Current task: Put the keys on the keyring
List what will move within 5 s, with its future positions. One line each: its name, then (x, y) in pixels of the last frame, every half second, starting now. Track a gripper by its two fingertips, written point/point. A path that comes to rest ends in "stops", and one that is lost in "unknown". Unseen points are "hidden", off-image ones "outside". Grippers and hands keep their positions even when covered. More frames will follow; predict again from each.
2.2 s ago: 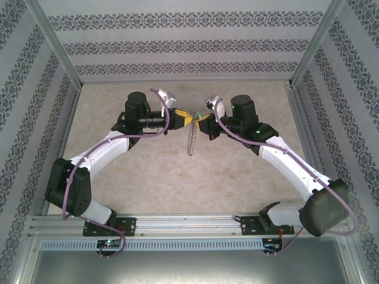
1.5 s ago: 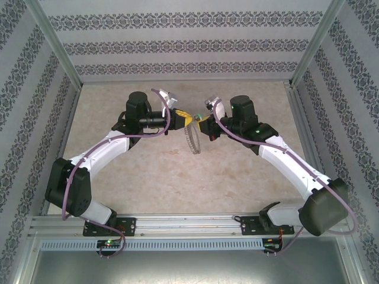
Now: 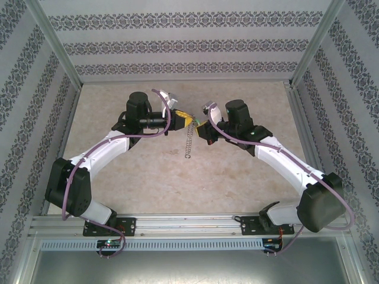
grey metal keyring plate with small rings: (189, 138) (189, 137) (191, 137) (192, 137) (193, 136) (194, 134) (194, 134) (194, 135) (198, 126) (202, 117) (199, 117)
green-headed key: (197, 122) (195, 125) (195, 123) (196, 120) (197, 118) (198, 115) (199, 114) (199, 114) (204, 107) (210, 101) (206, 102)
robot's left gripper: (191, 119)/(191, 119) (191, 120)/(191, 120) (191, 120)/(191, 120) (191, 119)/(191, 119) (191, 120)/(191, 121) (191, 119)/(191, 119) (192, 118)/(192, 118) (192, 118)/(192, 118) (193, 117)/(193, 118) (191, 120)/(193, 124) (178, 116)/(183, 120)
robot's right gripper: (196, 129)/(196, 129) (193, 132)/(193, 132) (194, 131)/(194, 131) (195, 128)/(195, 127) (198, 125)/(198, 125) (198, 122)/(199, 121) (199, 120)/(200, 120) (199, 120)/(199, 120) (201, 119)/(201, 118) (210, 107)/(210, 107) (208, 108)/(209, 107)

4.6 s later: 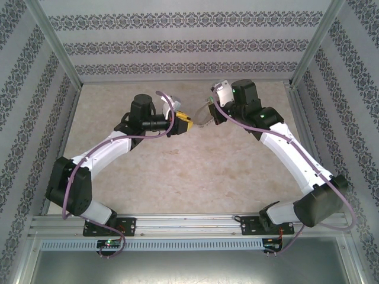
grey metal keyring plate with small rings: (203, 115) (198, 118) (189, 108) (200, 114) (206, 119) (205, 121) (205, 123) stops
green-headed key: (211, 100) (205, 102) hidden hidden hidden hidden hidden (204, 144) stops
robot's left gripper: (190, 120)/(193, 124) (175, 115)/(180, 119) (171, 114)/(177, 118) (170, 114)/(176, 118) (171, 115)/(177, 118) (171, 115)/(177, 119) (171, 115)/(177, 119) (166, 114)/(176, 121) (140, 115)/(160, 123) (114, 128)/(137, 132) (115, 137)/(135, 139)
robot's right gripper: (211, 106)/(211, 106) (206, 108)/(207, 108) (200, 98)/(201, 98) (210, 124)/(210, 124) (210, 132)/(210, 132) (207, 138)/(207, 138) (202, 147)/(206, 147) (204, 151)/(216, 150) (233, 125)/(254, 128) (252, 126)/(274, 131) (254, 131)/(275, 135)

